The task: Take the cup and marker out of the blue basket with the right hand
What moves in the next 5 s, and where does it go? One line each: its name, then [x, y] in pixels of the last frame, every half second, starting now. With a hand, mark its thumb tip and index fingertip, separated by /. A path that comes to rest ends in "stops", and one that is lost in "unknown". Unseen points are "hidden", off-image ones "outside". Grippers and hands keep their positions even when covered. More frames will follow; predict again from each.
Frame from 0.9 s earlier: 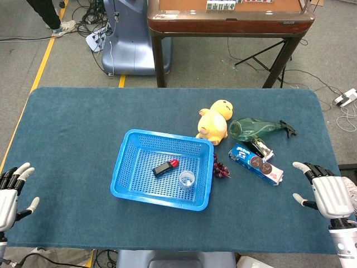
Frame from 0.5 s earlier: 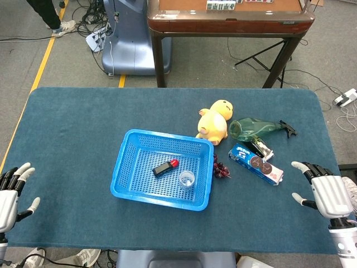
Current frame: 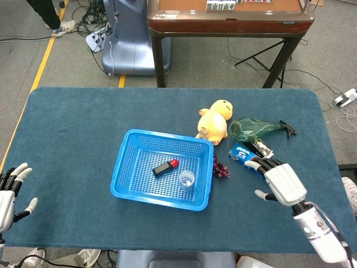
clear plastic cup: [187, 180] [187, 180] [186, 180] [187, 168] [220, 165] [240, 183] [238, 189] stops
left robot hand: [36, 199]/[31, 169] [28, 202]/[22, 172] [26, 203]/[20, 174] [28, 201]/[21, 171] [30, 199]/[25, 170] [32, 199]/[27, 170] [29, 200]/[24, 171] [28, 200]/[23, 171] [27, 202]/[21, 172] [25, 203]/[18, 173] [22, 204]/[15, 174]
right robot hand: [256, 192]/[246, 163] [203, 190]/[183, 163] [187, 188]/[171, 169] [187, 176]/[178, 162] [220, 174]/[215, 159] [241, 191]/[234, 174] [243, 195]/[227, 169] [236, 189]/[217, 156] [204, 182]/[178, 150] [177, 181]/[151, 153] [171, 180]/[147, 158]

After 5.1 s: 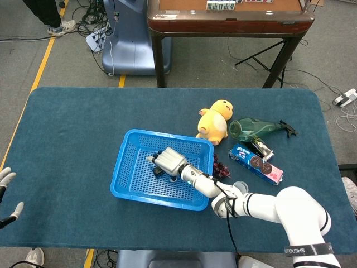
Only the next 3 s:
black marker with red cap: [165, 167] [165, 168] [162, 165] [195, 146] [236, 156] [229, 160] [229, 160]
left robot hand: [22, 204]/[14, 174] [21, 204]/[13, 175] [19, 204]/[11, 174] [22, 203]/[14, 174] [27, 203]/[21, 173] [26, 203]/[19, 174] [35, 198]/[31, 169]
right robot hand: [171, 180]/[147, 159] [166, 177]/[153, 164] [161, 171]/[151, 159] [195, 154]/[186, 140] [234, 162]/[229, 150] [231, 170]/[216, 146] [272, 172]/[265, 143]

